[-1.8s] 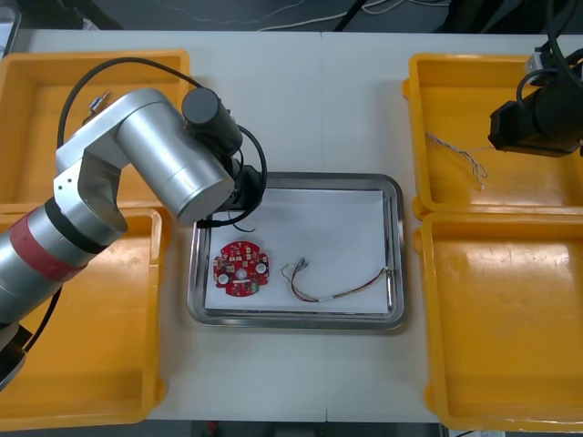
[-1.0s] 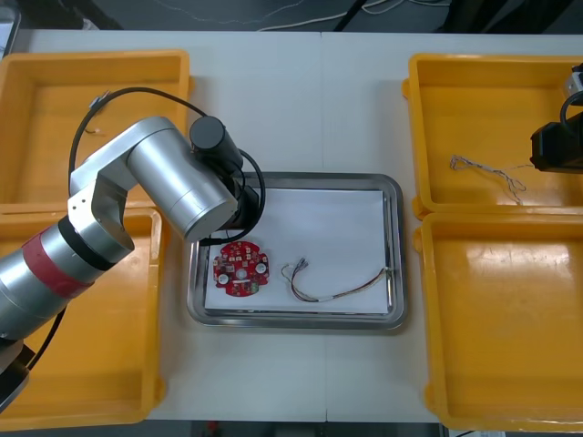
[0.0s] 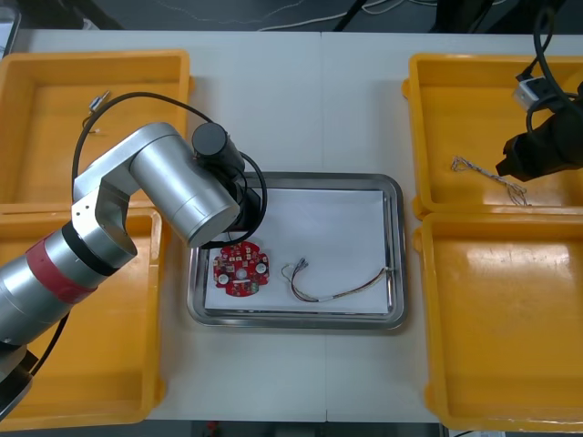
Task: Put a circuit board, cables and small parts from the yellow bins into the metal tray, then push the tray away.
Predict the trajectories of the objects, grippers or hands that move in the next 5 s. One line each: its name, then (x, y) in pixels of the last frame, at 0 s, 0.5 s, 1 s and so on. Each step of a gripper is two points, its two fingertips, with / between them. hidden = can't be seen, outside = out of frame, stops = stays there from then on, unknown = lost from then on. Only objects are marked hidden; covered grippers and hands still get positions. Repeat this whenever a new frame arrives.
thin gray twisted cable: (494, 178) (494, 178) (494, 178) (494, 178) (494, 178) (494, 178) (493, 177) (496, 172) (510, 163) (523, 150) (490, 155)
robot's left gripper: (238, 218)/(231, 218) (248, 216)/(223, 217) (249, 211)/(221, 214) (235, 195)/(206, 201) (214, 162)/(183, 172) (169, 142)/(139, 148) (127, 130)/(97, 136) (111, 121)/(82, 129) (91, 111)/(61, 118) (104, 108)/(77, 116) (112, 119)/(86, 127)
robot's right gripper: (499, 172)/(525, 164) (476, 181)/(495, 164) (473, 182)/(491, 162) (477, 180)/(495, 162) (474, 176)/(491, 158) (474, 183)/(490, 166) (483, 174)/(484, 173) (485, 171)/(486, 171) (511, 159)/(511, 159) (528, 151)/(529, 151) (502, 142)/(502, 142)

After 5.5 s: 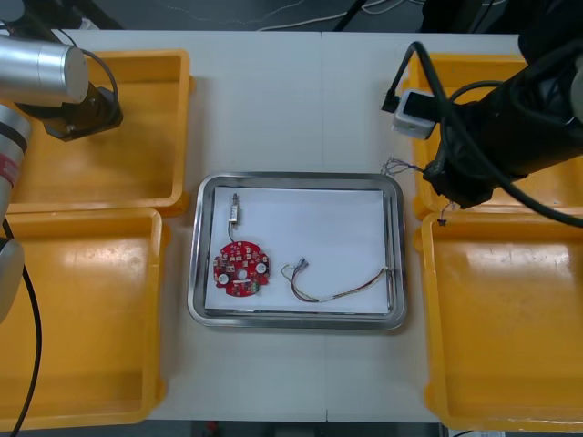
small silver motor with black lead: hidden hidden hidden hidden (101, 116) (103, 138) (104, 152) stops
thin gray twisted cable: (424, 182) (363, 220) (344, 223) stops
robot's left gripper: (113, 122)/(87, 130) (113, 121)/(87, 129) (109, 126)/(92, 131) (97, 131)/(96, 132) (95, 146)/(95, 146) (98, 175)/(97, 175) (109, 182)/(82, 188) (99, 156)/(70, 161) (108, 150)/(81, 144) (111, 151)/(86, 146) (114, 147)/(89, 139)
robot's right gripper: (428, 177)/(428, 176) (365, 212)/(365, 211) (339, 219)/(339, 219) (338, 220)/(339, 220) (335, 234)/(338, 207) (337, 226)/(345, 200) (359, 195)/(381, 176) (402, 191)/(432, 182) (473, 203)/(506, 202) (512, 218)/(547, 222) (520, 234)/(555, 239)

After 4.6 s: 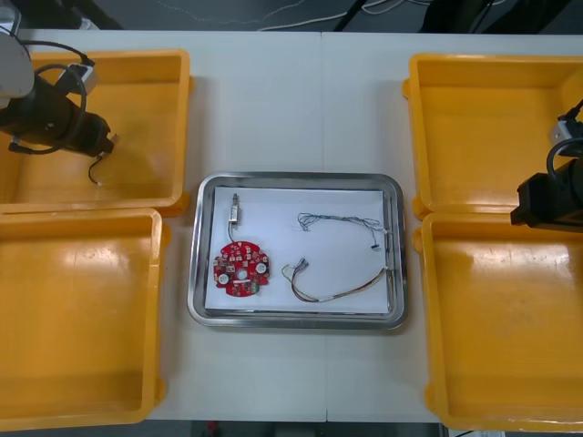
small silver motor with black lead: (104, 152) (104, 152) (103, 153) (103, 154) (97, 150) (106, 143) (151, 144) (210, 168) (244, 194) (250, 208) hidden
robot's left gripper: (111, 148)/(86, 143) (115, 149)/(90, 141) (114, 153)/(91, 146) (107, 152)/(99, 150) (104, 153)/(96, 151) (108, 142)/(99, 140) (153, 142)/(142, 141) (220, 171)/(210, 173) (254, 186)/(243, 186) (257, 211)/(247, 211) (266, 217)/(256, 216)
robot's right gripper: (514, 221)/(549, 225) (523, 236)/(557, 241) (532, 241)/(566, 243) (537, 245)/(571, 248) (541, 248)/(575, 250) stops

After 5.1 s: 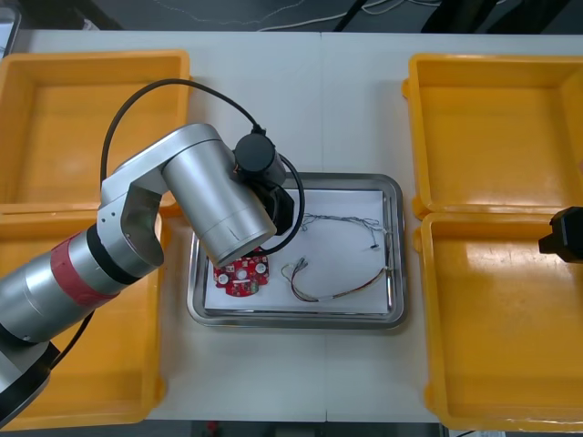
robot's left gripper: (267, 217)/(258, 216) (270, 214)/(261, 214) (264, 215)/(255, 215) (273, 217)/(247, 216) (277, 219)/(249, 218) (260, 211)/(229, 214) (181, 193)/(147, 194) (110, 176)/(75, 180) (62, 197)/(27, 198) (51, 201)/(16, 203) (51, 201)/(15, 202)
robot's right gripper: (542, 249)/(576, 251) (542, 249)/(576, 251) (542, 249)/(576, 251) (542, 249)/(576, 251) (542, 249)/(576, 251) (542, 249)/(576, 251) (540, 250)/(575, 252) (493, 257)/(524, 251) (422, 263)/(448, 246) (364, 283)/(382, 257) (309, 312)/(319, 280)

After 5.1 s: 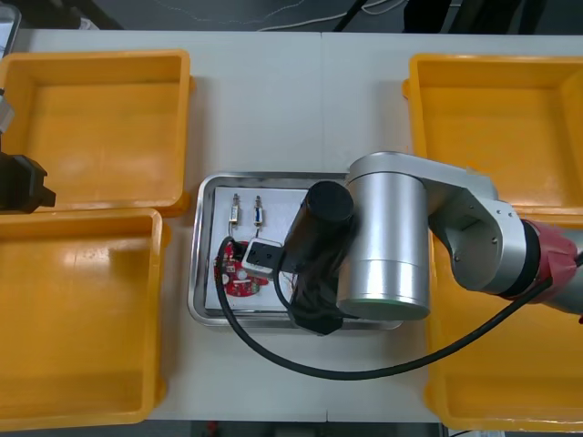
small silver motor with black lead: (233, 215) (233, 215) (233, 215) (233, 215) (233, 213) (232, 201) (233, 187) (240, 159) (238, 133) (237, 120) (238, 106)
small silver motor with black lead: (260, 218) (260, 218) (260, 218) (260, 218) (259, 216) (259, 205) (259, 190) (265, 164) (261, 139) (260, 126) (260, 112)
thin gray twisted cable: hidden hidden (343, 223) (343, 223) (342, 221) (340, 210) (340, 196) (344, 169) (338, 148) (336, 134) (335, 119)
metal tray with white liner: (297, 250) (297, 250) (297, 250) (297, 250) (297, 248) (295, 236) (296, 220) (302, 189) (295, 164) (294, 148) (294, 133)
red circuit board: (240, 269) (240, 269) (240, 269) (240, 269) (240, 266) (239, 254) (239, 238) (246, 208) (240, 179) (240, 165) (240, 151)
multicolored cable with white connectors: (332, 285) (332, 285) (332, 285) (332, 285) (331, 282) (329, 270) (328, 254) (332, 224) (324, 199) (324, 183) (324, 167)
robot's right gripper: (302, 314)/(312, 282) (298, 326)/(302, 294) (296, 336)/(299, 304) (292, 340)/(295, 308) (294, 336)/(296, 307) (292, 318)/(293, 309) (290, 292)/(290, 284) (295, 259)/(296, 252) (283, 231)/(284, 224) (281, 212)/(282, 205) (283, 197)/(284, 190)

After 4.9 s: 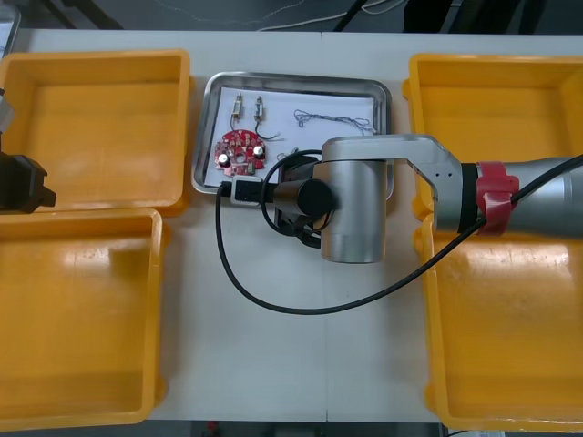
small silver motor with black lead: (237, 109) (241, 95) (245, 81) (248, 69) stops
small silver motor with black lead: (260, 115) (264, 100) (267, 85) (271, 73) stops
thin gray twisted cable: (334, 122) (337, 107) (339, 91) (342, 79) stops
metal tray with white liner: (293, 136) (296, 120) (299, 104) (301, 92) stops
red circuit board: (240, 154) (244, 138) (249, 122) (252, 109) stops
multicolored cable with white connectors: (323, 170) (326, 154) (329, 138) (331, 126) stops
robot's right gripper: (284, 200)/(284, 193) (284, 184)/(285, 177) (294, 162)/(294, 156) (295, 150)/(295, 144) (289, 162)/(291, 135) (280, 174)/(281, 146) (268, 171)/(272, 140) (309, 185)/(322, 154) (401, 189)/(424, 165) (481, 188)/(512, 173) (536, 205)/(572, 199)

